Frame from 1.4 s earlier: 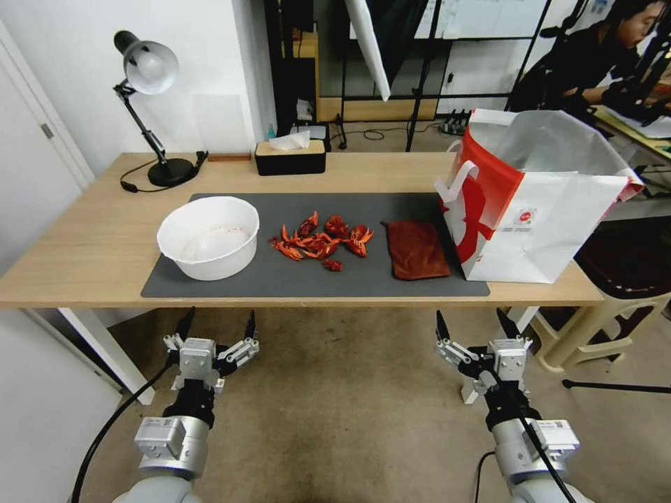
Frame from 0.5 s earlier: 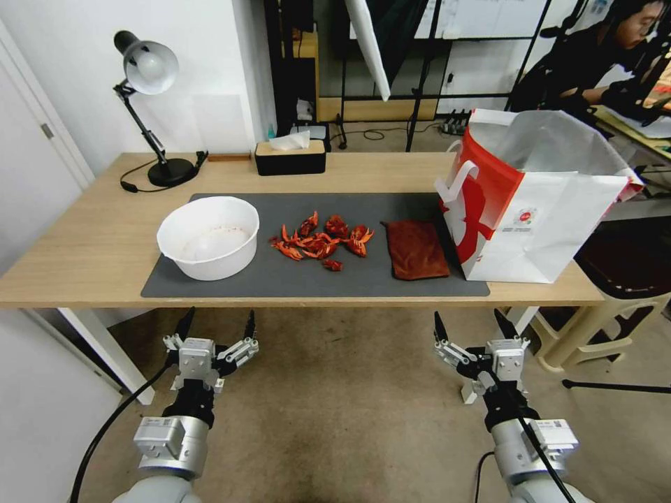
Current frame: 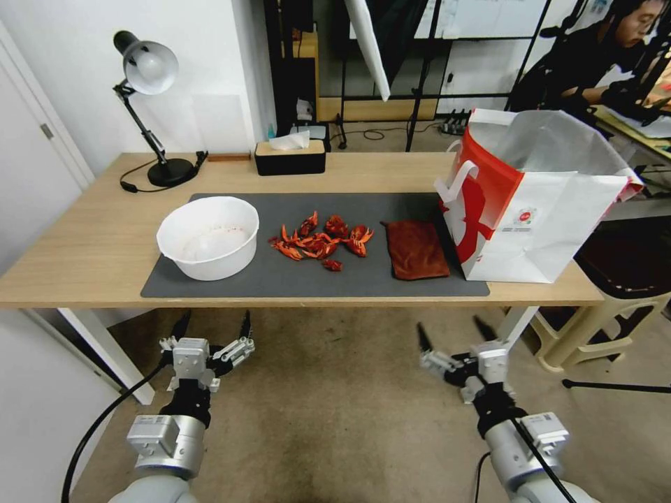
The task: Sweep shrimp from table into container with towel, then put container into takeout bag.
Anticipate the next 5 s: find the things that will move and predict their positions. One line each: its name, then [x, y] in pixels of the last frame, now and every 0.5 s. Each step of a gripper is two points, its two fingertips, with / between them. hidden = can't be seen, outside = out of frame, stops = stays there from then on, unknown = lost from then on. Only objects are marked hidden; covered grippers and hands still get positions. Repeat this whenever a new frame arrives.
robot's left gripper: [194, 311]/[250, 314] [192, 312]/[248, 314] [184, 325]/[236, 318] [184, 320]/[237, 314] [187, 317]/[240, 312] [189, 321]/[241, 317] [166, 244]/[217, 248] [207, 235]/[230, 278] [186, 235]/[201, 280] [200, 241]/[207, 285] [203, 246]/[203, 290]
robot's right gripper: [494, 312]/[436, 315] [478, 316]/[423, 323] [460, 323]/[409, 334] [466, 318]/[414, 327] [464, 318]/[412, 326] [468, 319]/[417, 327] [466, 318]/[416, 326] [460, 323]/[410, 332] [454, 323]/[404, 334] stops

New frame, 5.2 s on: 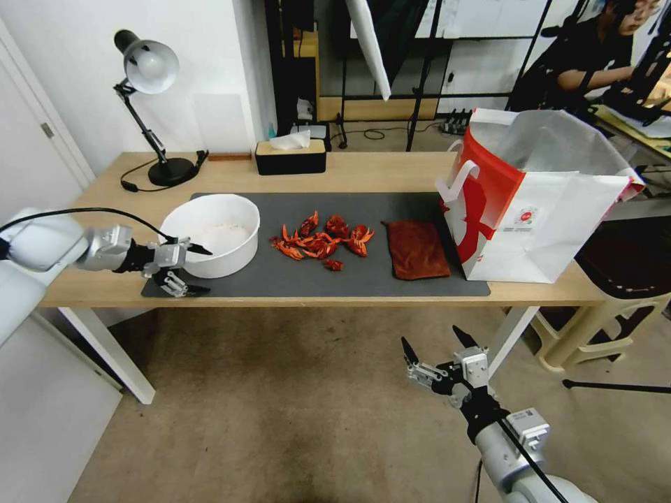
white plastic container: [210, 236] [210, 229] [213, 224] [236, 239] [265, 300] [261, 340] [257, 379] [292, 364] [303, 354] [305, 345] [305, 345]
robot's left gripper: [208, 254]/[206, 290] [213, 266]/[212, 279] [217, 264]/[217, 264] [238, 287]/[238, 287] [235, 365]/[234, 366] [215, 410]/[215, 410] [225, 423]/[225, 423] [265, 407]/[265, 407] [278, 396]/[278, 396] [280, 382]/[280, 382] [277, 382]/[277, 382]
robot's right gripper: [454, 328]/[404, 339] [453, 330]/[403, 341] [451, 331]/[402, 342] [454, 327]/[405, 338] [472, 324]/[420, 332] [478, 322]/[426, 330] [480, 313]/[427, 321] [477, 284]/[425, 288] [468, 252]/[423, 258] [462, 243]/[419, 249] [437, 243]/[398, 244]

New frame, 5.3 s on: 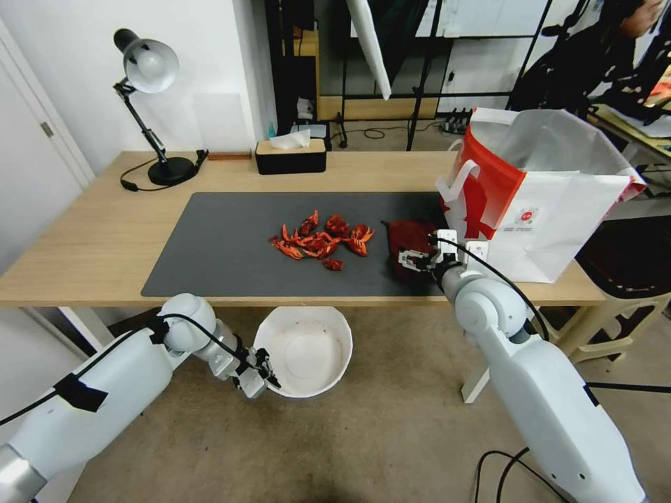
white plastic container: [303, 347] [304, 348] [303, 346] [300, 345] [300, 344] [308, 342] [307, 331] [303, 327] stops
reddish-brown towel: [416, 249] [416, 249] [414, 246] [407, 224] [394, 192] [382, 215] [364, 227] [352, 243] [344, 258] [340, 270] [337, 283]
pile of red shrimp: [322, 241] [322, 241] [322, 241] [322, 241] [322, 241] [322, 241] [320, 241] [312, 249] [305, 255] [300, 262] [297, 268]
robot's left gripper: [277, 385]/[277, 385] [278, 386]/[278, 387] [278, 385]/[278, 385] [276, 384]/[276, 385] [276, 384]/[276, 384] [281, 379]/[281, 379] [282, 369]/[281, 369] [279, 366]/[278, 366] stops
robot's right gripper: [441, 248]/[401, 246] [438, 255]/[403, 251] [428, 257]/[414, 256] [416, 223]/[413, 223] [403, 196]/[401, 197] [392, 218]/[390, 219] [375, 231]/[374, 232] [359, 247]/[358, 248] [356, 264]/[354, 266] [351, 278]/[349, 279] [346, 291]/[345, 293]

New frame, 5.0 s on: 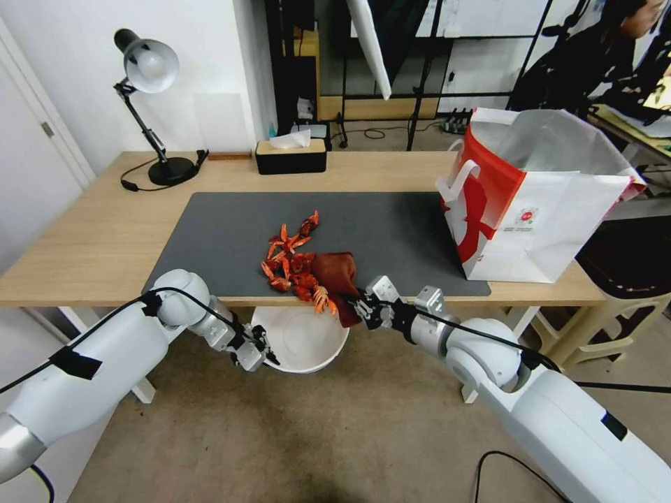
white plastic container: [300, 324] [297, 325] [291, 325] [286, 325] [281, 327] [275, 330] [265, 335] stops
reddish-brown towel: [337, 283] [334, 293] [331, 305] [326, 320] [328, 290] [340, 209] [341, 202] [326, 219] [310, 239] [297, 258] [293, 275]
pile of red shrimp: [297, 268] [294, 281] [287, 291] [285, 293] [283, 295] [281, 296] [279, 298] [277, 299] [274, 300] [271, 307] [267, 319]
robot's left gripper: [276, 363]/[276, 363] [273, 364]/[273, 364] [270, 364]/[270, 364] [265, 364]/[265, 364] [262, 363]/[262, 364] [253, 370]/[253, 370] [242, 375]/[241, 375] stops
robot's right gripper: [346, 291]/[345, 293] [342, 302]/[340, 304] [341, 315]/[339, 317] [340, 330]/[338, 332] [337, 334]/[335, 336] [358, 200]/[356, 202] [354, 199]/[352, 200] [337, 220]/[336, 221] [320, 245]/[319, 246] [308, 263]/[307, 265] [305, 278]/[303, 280]

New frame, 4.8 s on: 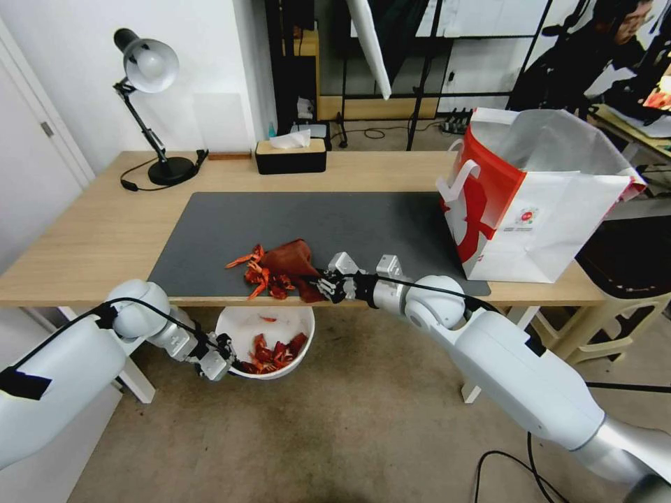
white plastic container: [265, 331] [263, 332] [261, 333] [257, 334] [249, 335] [242, 332] [241, 330] [241, 327] stops
reddish-brown towel: [294, 268] [291, 285] [289, 303] [290, 279] [289, 226] [278, 239] [262, 262] [255, 282] [252, 305] [252, 317] [251, 290]
pile of red shrimp: [268, 316] [264, 322] [261, 327] [259, 330] [254, 330] [249, 330] [247, 334] [244, 338] stops
robot's left gripper: [243, 372]/[243, 372] [241, 372]/[241, 372] [241, 373]/[241, 373] [238, 376]/[238, 376] [231, 377]/[231, 378] [220, 374]/[220, 375] [220, 372]/[220, 372] [220, 368]/[220, 368] stops
robot's right gripper: [306, 272]/[305, 274] [303, 286]/[302, 288] [304, 311]/[303, 313] [303, 294]/[301, 297] [307, 220]/[305, 221] [290, 241]/[288, 242] [276, 268]/[275, 269] [271, 292]/[270, 294] [272, 314]/[271, 316] [268, 322]/[267, 324] [272, 292]/[271, 295]

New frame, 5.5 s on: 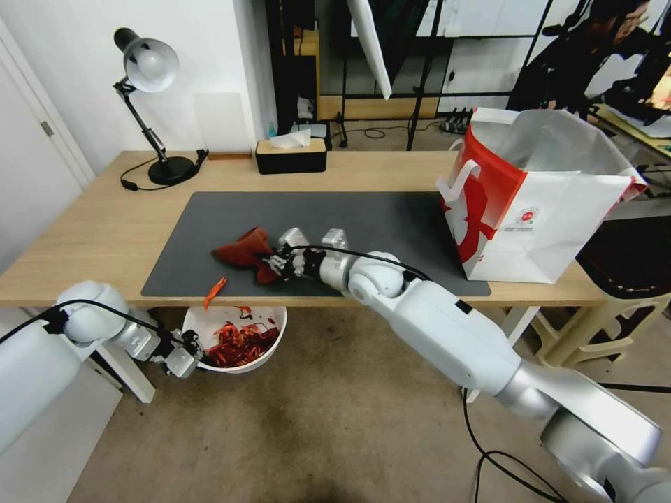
white plastic container: [235, 325] [231, 323] [232, 324] [237, 330] [242, 335] [243, 342] [262, 370] [288, 393] [306, 343] [320, 257] [330, 210]
reddish-brown towel: [248, 254] [241, 290] [255, 280] [320, 264] [386, 247] [386, 257] stops
pile of red shrimp: [239, 340] [237, 342] [238, 344] [243, 349] [248, 354] [250, 361] [266, 391] [292, 415] [315, 366] [327, 282] [331, 237]
robot's left gripper: [216, 368]/[216, 368] [209, 365]/[209, 365] [212, 366]/[211, 366] [215, 372]/[215, 372] [221, 377]/[221, 377] [221, 383]/[221, 383] [233, 409]/[233, 409] [250, 448]/[250, 448] [285, 397]/[284, 398] [303, 301]/[303, 301] [345, 252]/[345, 252]
robot's right gripper: [277, 244]/[275, 245] [260, 293]/[259, 295] [271, 280]/[270, 282] [352, 215]/[350, 215] [400, 241]/[389, 241] [417, 249]/[384, 252] [441, 249]/[393, 258] [457, 316]/[407, 327] [459, 349]/[410, 359] [443, 339]/[395, 351] [438, 336]/[390, 348]

